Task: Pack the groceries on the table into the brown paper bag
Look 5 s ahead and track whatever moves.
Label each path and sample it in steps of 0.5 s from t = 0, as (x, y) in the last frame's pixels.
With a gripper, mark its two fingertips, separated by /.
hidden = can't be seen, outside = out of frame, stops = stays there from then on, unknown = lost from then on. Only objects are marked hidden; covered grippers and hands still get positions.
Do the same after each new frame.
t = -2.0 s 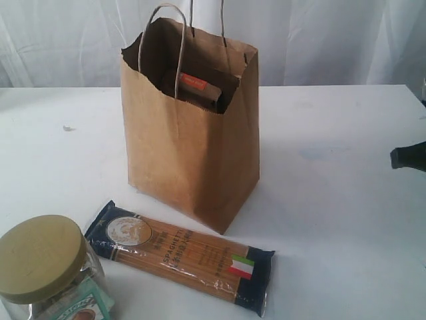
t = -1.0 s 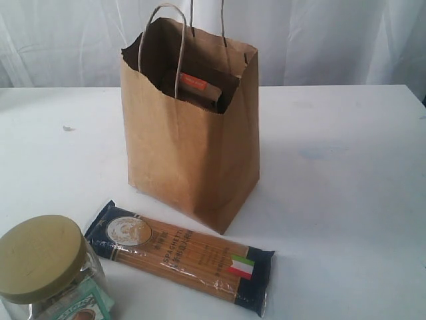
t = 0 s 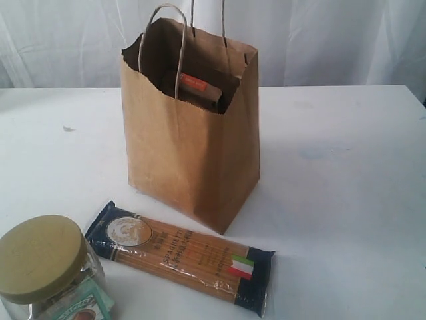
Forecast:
robot's left gripper: outside outside outside outside outside outside (69, 148)/(93, 213) (60, 162)/(75, 236) (67, 169)/(73, 249) (72, 186)/(68, 273) (71, 185)/(72, 268)

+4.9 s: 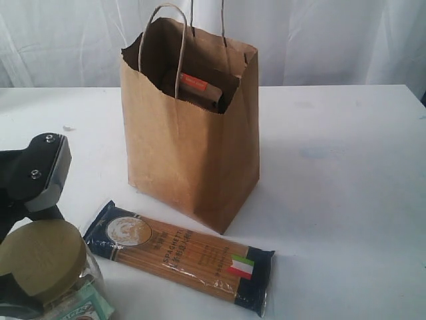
clear nut jar with gold lid: (53, 284) (50, 244) hidden hidden hidden hidden (200, 13) (193, 21) (186, 37) (183, 44) (183, 44)
robot's left gripper: (72, 186)/(70, 271) (54, 168)/(72, 245) outside outside outside outside outside outside outside outside outside

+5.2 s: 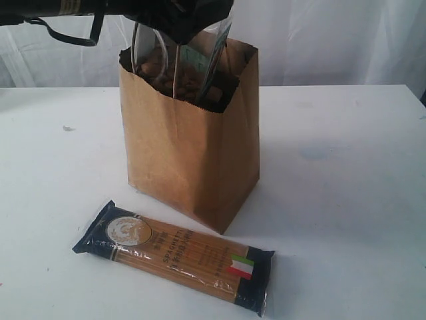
clear nut jar with gold lid: (183, 44) (184, 45) (191, 49) (194, 61) (197, 70) (206, 77) (203, 75) (189, 69) (193, 70) (194, 72) (195, 73)
robot's left gripper: outside outside outside outside (220, 13)/(269, 19) (237, 29)/(279, 39) (233, 18)/(274, 43) (215, 5)/(263, 25) (218, 7)/(265, 27) (220, 16)/(264, 42) (223, 15)/(263, 52)
robot's right gripper: outside outside outside outside outside outside outside outside outside (214, 35)/(214, 35) (172, 40)/(172, 40)

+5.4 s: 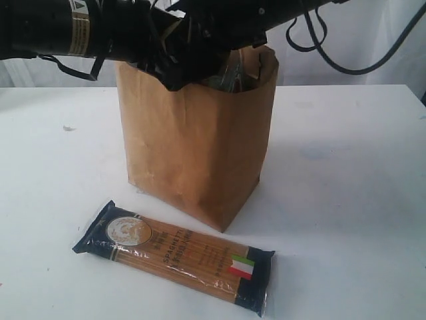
clear nut jar with gold lid: (196, 75) (194, 73) (191, 83) (179, 117) (172, 127) stops
robot's left gripper: (222, 17)/(260, 59) (225, 1)/(264, 40) (225, 12)/(262, 54) (228, 12)/(264, 56) (233, 1)/(269, 43) outside outside outside stops
robot's right gripper: (173, 54)/(173, 54) outside (191, 28)/(191, 28) (190, 49)/(190, 49) (193, 32)/(193, 32) (231, 7)/(231, 7) outside outside (389, 184)/(389, 183) (308, 239)/(308, 238) (299, 290)/(299, 290)

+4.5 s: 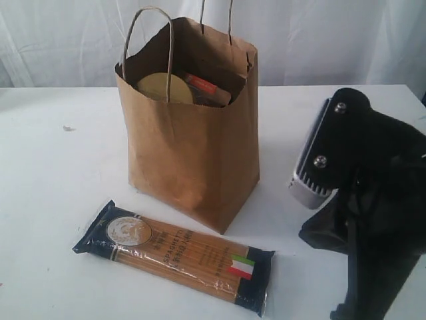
robot's right gripper: (308, 239)/(308, 238) (299, 290)/(299, 290) (285, 281)/(285, 281) outside outside (145, 267)/(151, 253) (112, 297)/(149, 220) (107, 294)/(149, 222) (114, 273)/(147, 209) (128, 279)/(158, 218) (139, 276)/(154, 243)

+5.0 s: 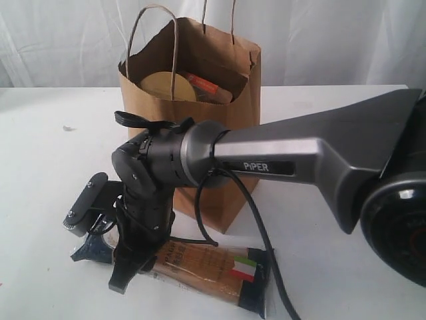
spaghetti packet: (176, 261) (160, 281) (65, 263) (84, 189) hidden hidden hidden (207, 7) (223, 25) (221, 46) (219, 68)
robot's right gripper: (139, 276)/(154, 243) (118, 287)/(134, 265) (24, 255)/(51, 232) outside/(10, 179) outside outside outside outside outside (194, 4)/outside (188, 10)/(213, 0)

